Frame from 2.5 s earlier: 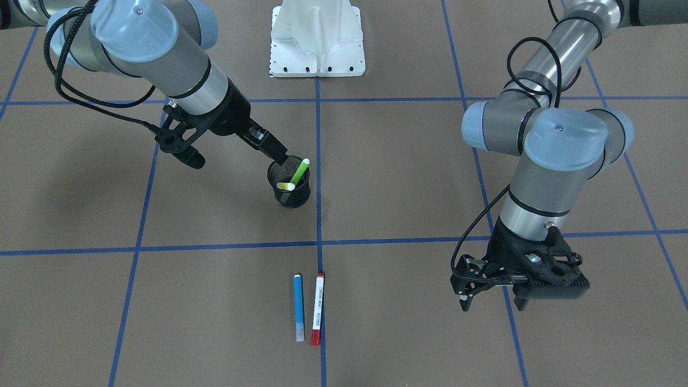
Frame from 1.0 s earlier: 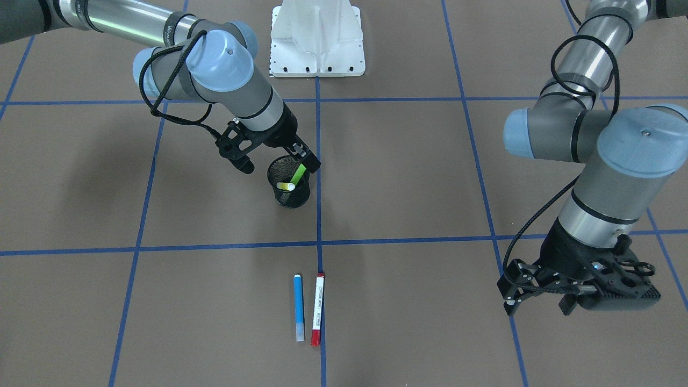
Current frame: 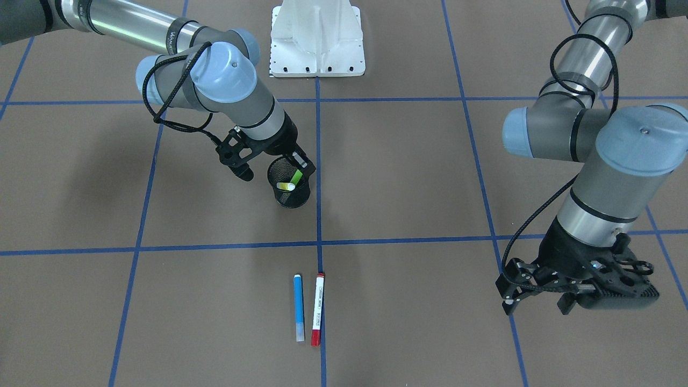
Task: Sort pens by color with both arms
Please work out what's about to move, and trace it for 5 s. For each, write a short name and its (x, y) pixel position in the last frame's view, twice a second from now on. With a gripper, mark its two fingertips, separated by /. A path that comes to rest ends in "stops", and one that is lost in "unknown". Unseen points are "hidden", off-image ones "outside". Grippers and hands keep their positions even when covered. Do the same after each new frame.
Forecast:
green highlighter pen: (295, 181) (296, 183) (297, 186) (298, 189) (320, 180) (343, 170) (329, 182) (329, 209) (337, 240) (340, 264) (340, 283)
yellow highlighter pen: (288, 187) (289, 185) (290, 183) (290, 181) (297, 188) (303, 196) (295, 194) stops
black mesh pen cup: (289, 182) (291, 185) (293, 188) (295, 191) (294, 194) (294, 197) stops
robot's left gripper: (559, 311)/(507, 311) (559, 311)/(507, 311) (559, 311)/(507, 311) (559, 311)/(507, 310) (559, 311)/(508, 310) (560, 311)/(509, 311) (559, 311)/(508, 311) (560, 311)/(508, 311) (567, 312)/(515, 313) (575, 311)/(523, 312) (576, 310)/(525, 312)
robot's right gripper: (311, 173)/(298, 160) (314, 176)/(301, 163) (313, 174)/(306, 166) (316, 171)/(312, 166) (336, 162)/(332, 157) (361, 148)/(356, 143) (350, 158)/(345, 152) (343, 166)/(337, 161) (348, 204)/(339, 203) (347, 246)/(338, 246) (340, 270)/(332, 270)

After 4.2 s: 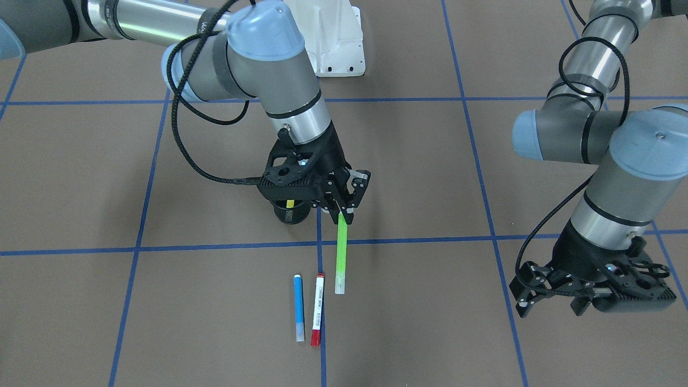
green highlighter pen: (341, 254) (340, 273) (339, 292) (339, 307) (341, 311) stops
robot's left gripper: (572, 312)/(521, 313) (576, 311)/(525, 312) (576, 310)/(525, 311) (575, 309)/(525, 311) (575, 310)/(526, 312) (575, 310)/(525, 312) (564, 311)/(513, 313) (497, 276)/(449, 276) (390, 199)/(340, 199) (308, 181)/(261, 179) (305, 187)/(264, 183)
robot's right gripper: (349, 222)/(340, 222) (342, 261)/(333, 261) (341, 274)/(333, 274) (341, 279)/(333, 280) (345, 284)/(337, 285) (356, 284)/(331, 287) (371, 287)/(324, 294) (310, 313)/(254, 320) (168, 332)/(107, 345) (76, 321)/(16, 334) (68, 312)/(10, 324)

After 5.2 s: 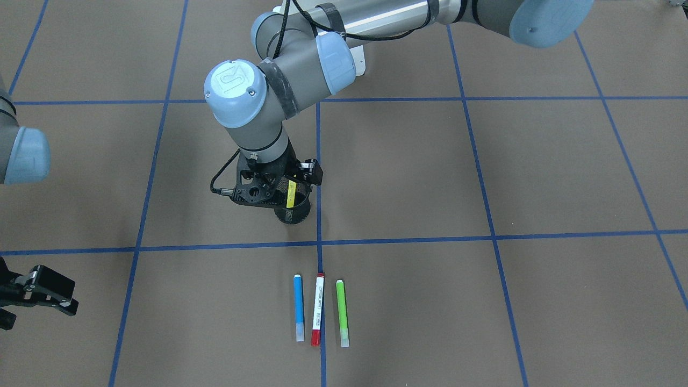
yellow highlighter pen: (291, 192) (291, 192) (291, 192) (291, 192) (291, 192) (297, 197) (302, 198) (303, 191) (305, 183) (305, 174) (310, 175)
robot's left gripper: (309, 188)/(269, 184) (317, 192)/(283, 188) (311, 180)/(277, 176) (310, 177)/(282, 174) (309, 178)/(286, 175) (309, 178)/(292, 177) (305, 178)/(297, 178) (308, 174)/(301, 174) (307, 159)/(299, 159) (304, 155)/(296, 154) (308, 133)/(299, 133)
robot's right gripper: (73, 310)/(15, 323) (83, 309)/(26, 322) (87, 309)/(30, 322) (88, 309)/(31, 322) (90, 308)/(33, 321) (93, 307)/(36, 320) stops

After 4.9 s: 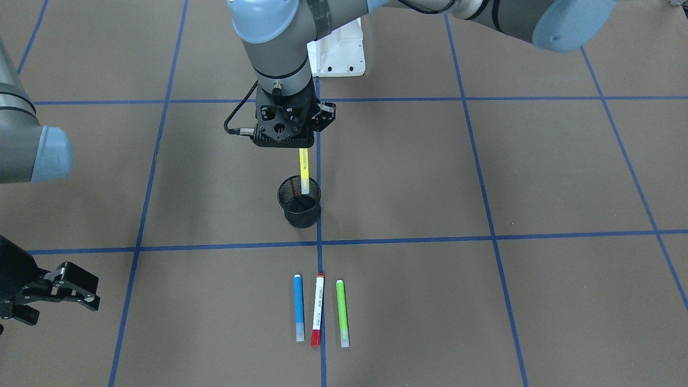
yellow highlighter pen: (304, 167) (335, 214) (366, 261) (373, 291) (374, 318) (370, 320) (365, 320) stops
robot's left gripper: (308, 138)/(299, 137) (316, 143)/(307, 142) (366, 226)/(357, 225) (389, 292)/(381, 293) (377, 294)/(368, 295) (370, 295)/(360, 296) (387, 290)/(343, 293) (476, 299)/(426, 301) (625, 289)/(569, 293) (667, 275)/(613, 282) (680, 242)/(631, 247)
robot's right gripper: (96, 306)/(39, 319) (95, 305)/(39, 318) (95, 306)/(38, 319) (93, 308)/(36, 321) (92, 309)/(35, 322) (92, 310)/(34, 323) (89, 311)/(31, 323) (52, 309)/outside outside outside outside

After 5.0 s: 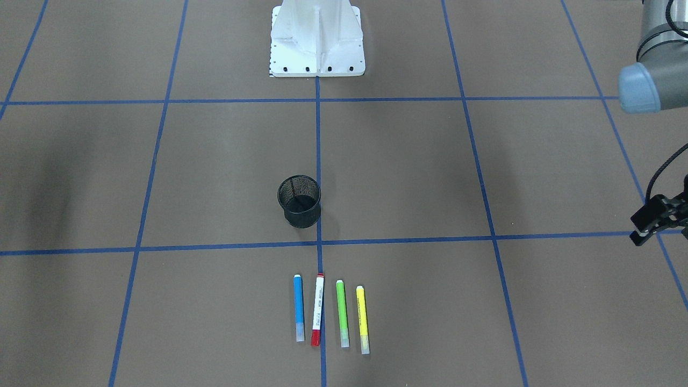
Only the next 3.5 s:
robot's left gripper: (684, 239)/(635, 243) outside/(679, 197) outside outside outside outside outside outside

